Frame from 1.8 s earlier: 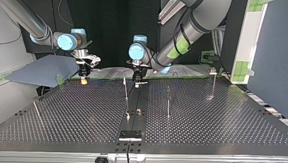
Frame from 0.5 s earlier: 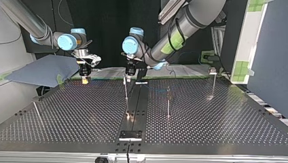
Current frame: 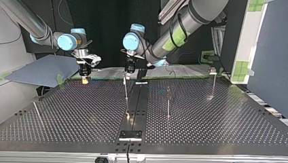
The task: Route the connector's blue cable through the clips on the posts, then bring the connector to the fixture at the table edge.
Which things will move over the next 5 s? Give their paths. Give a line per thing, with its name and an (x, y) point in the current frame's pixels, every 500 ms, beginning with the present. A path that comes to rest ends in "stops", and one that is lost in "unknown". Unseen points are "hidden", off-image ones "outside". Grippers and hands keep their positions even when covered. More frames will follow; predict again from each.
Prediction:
black connector: (88, 81) (88, 81) (88, 81) (88, 81) (87, 81) (87, 80) (86, 80) (86, 80) (85, 80) (82, 81) (68, 86)
blue cable: (154, 89) (154, 89) (154, 89) (154, 89) (154, 89) (154, 89) (154, 89) (154, 89) (154, 89) (152, 88) (147, 86)
robot's left gripper: (129, 76) (127, 74) (125, 73) (124, 70) (123, 66) (127, 63) (130, 60) (141, 56) (145, 47) (157, 41) (162, 34)
robot's right gripper: (86, 80) (86, 80) (86, 80) (86, 80) (86, 80) (86, 80) (85, 80) (84, 80) (84, 80) (83, 80) (73, 85)

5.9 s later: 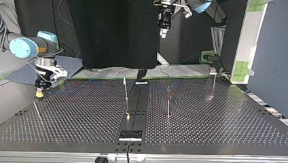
black connector: (43, 93) (40, 89) (36, 89) (32, 92) (36, 94) (36, 95) (36, 95) (37, 96) stops
robot's right gripper: (42, 93) (37, 87) (34, 88) (31, 92) (35, 93) (35, 94) (35, 95) (36, 96) stops

